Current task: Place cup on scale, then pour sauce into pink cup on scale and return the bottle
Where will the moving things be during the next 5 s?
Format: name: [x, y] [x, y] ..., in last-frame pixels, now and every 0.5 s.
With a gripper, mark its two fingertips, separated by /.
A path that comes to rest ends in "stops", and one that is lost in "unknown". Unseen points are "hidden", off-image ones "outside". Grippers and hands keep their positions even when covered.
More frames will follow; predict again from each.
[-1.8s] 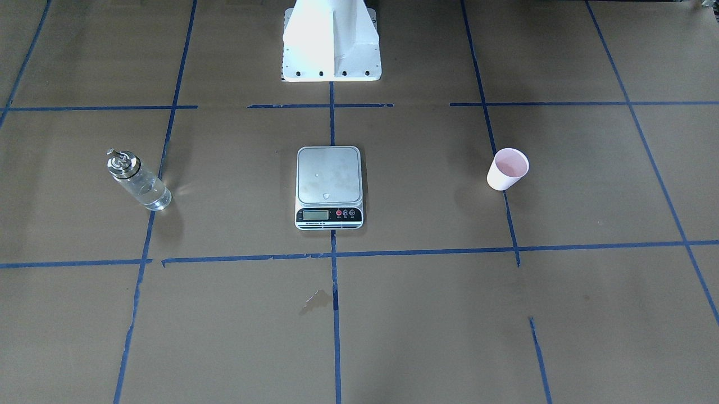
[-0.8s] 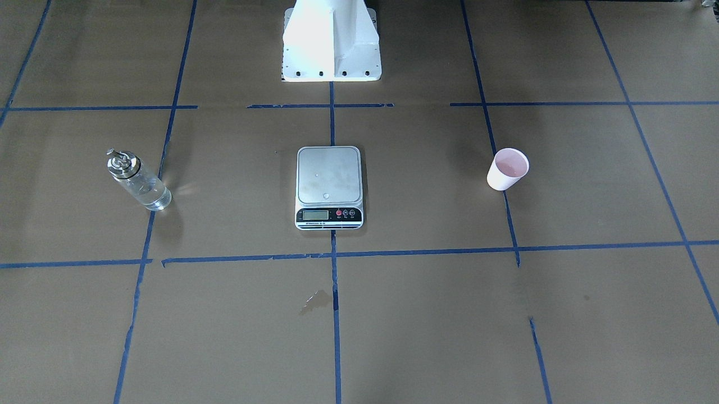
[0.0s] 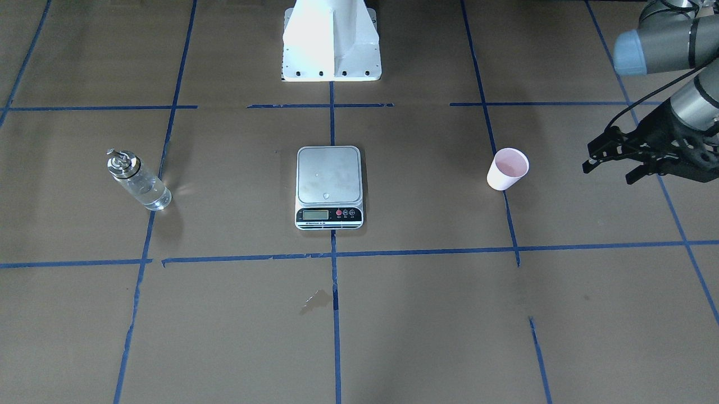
pink cup: [507, 169] [507, 169] [507, 169] [505, 169] [485, 166] [402, 163] [353, 161] [333, 159] [331, 163] [330, 166] [329, 168]
robot's left gripper: [609, 180]/[571, 171] [560, 170]/[525, 163] [544, 168]/[512, 161] [531, 168]/[510, 164] [511, 165]/[510, 165] [430, 161]/[429, 161] [355, 153]/[353, 153] [347, 154]/[346, 154] [343, 157]/[342, 157] [351, 153]/[329, 155] [361, 144]/[334, 144]
robot's right gripper: outside outside outside outside outside outside outside outside outside outside [16, 130]/outside

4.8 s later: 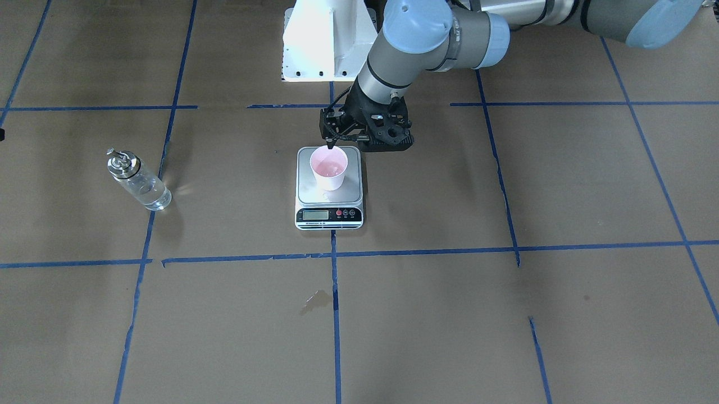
robot's left gripper: [354, 146]/[328, 146] [377, 145]/[348, 145] [392, 152]/[362, 151] [405, 165]/[374, 163] [425, 185]/[394, 181] stops
robot's right gripper: outside [53, 131]/[7, 152] [127, 118]/[85, 134] [169, 127]/[127, 137] [189, 143]/[147, 147] [179, 158]/[133, 158] [172, 168]/[129, 171] [163, 172]/[120, 175] [164, 175]/[121, 178] [161, 181]/[117, 184] [159, 190]/[115, 192]

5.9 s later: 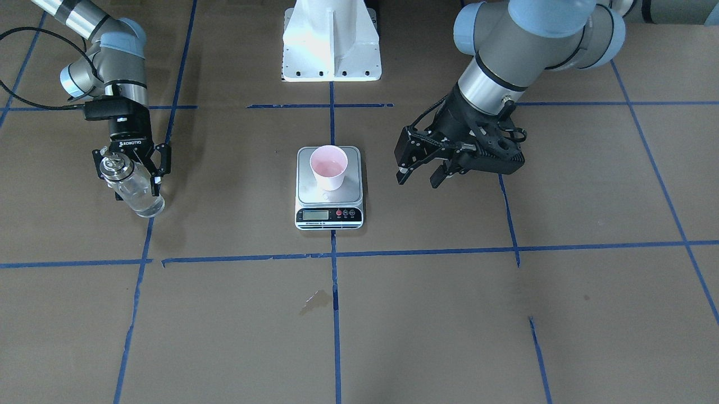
clear glass bottle with metal spout: [133, 185] [167, 182] [201, 179] [226, 170] [242, 161] [229, 156] [232, 148] [234, 141] stops
robot's left gripper: [430, 185]/[398, 181] [433, 182]/[402, 178] [442, 183]/[411, 179] [456, 190]/[425, 187] [460, 193]/[429, 191] [462, 194]/[430, 191] [465, 192]/[432, 189] [467, 188]/[434, 186] [469, 188]/[436, 185] [470, 180]/[438, 177] [471, 177]/[439, 174]
robot's right gripper: [153, 199]/[122, 202] [191, 193]/[159, 199] [225, 197]/[191, 199] [241, 187]/[208, 184] [259, 178]/[226, 175] [233, 172]/[209, 163] [229, 159]/[214, 147] [227, 156]/[217, 142] [229, 156]/[221, 140] stops

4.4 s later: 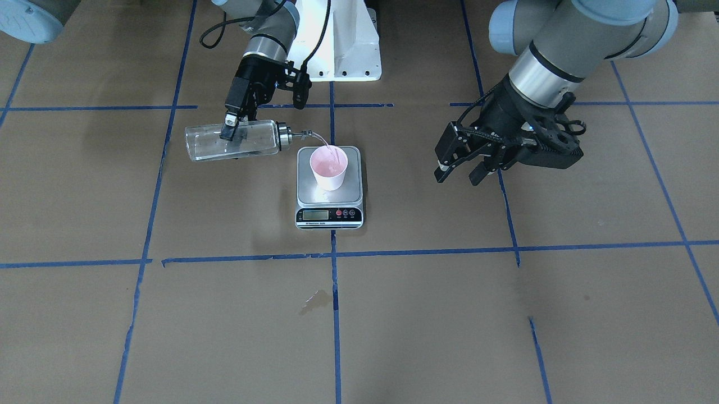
clear glass bottle with metal spout: [239, 140] [239, 139] [243, 140] [249, 141] [241, 144] [175, 156] [160, 174] [156, 182] stops
robot's left gripper: [470, 183]/[437, 180] [470, 177]/[439, 174] [470, 176]/[437, 172] [467, 173]/[434, 168] [464, 173]/[430, 167] [460, 172]/[426, 166] [457, 170]/[423, 163] [456, 170]/[421, 163] [456, 171]/[422, 164] [471, 179]/[437, 173] [571, 207]/[533, 198]
robot's right gripper: [232, 156]/[226, 140] [234, 155]/[227, 138] [236, 157]/[220, 141] [272, 155]/[243, 148] [252, 159]/[219, 158] [197, 173]/[164, 170] [177, 192]/[145, 188] [176, 200]/[145, 197] [175, 202]/[145, 200] [182, 195]/[140, 192] [172, 172]/[128, 171]

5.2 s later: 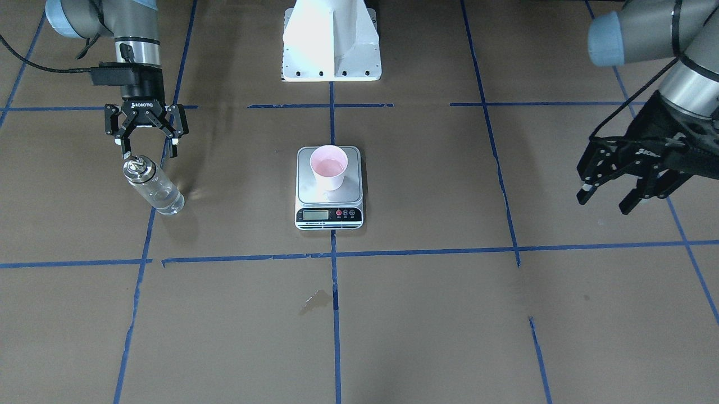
robot's left gripper: [614, 212]/[575, 202] [693, 210]/[649, 199] outside/[683, 205] outside/[702, 204] outside outside outside outside stops
robot's right gripper: [173, 161]/[130, 161] [163, 134]/[122, 136] [137, 128]/[95, 131] [59, 151]/[12, 157] outside outside outside outside outside outside outside

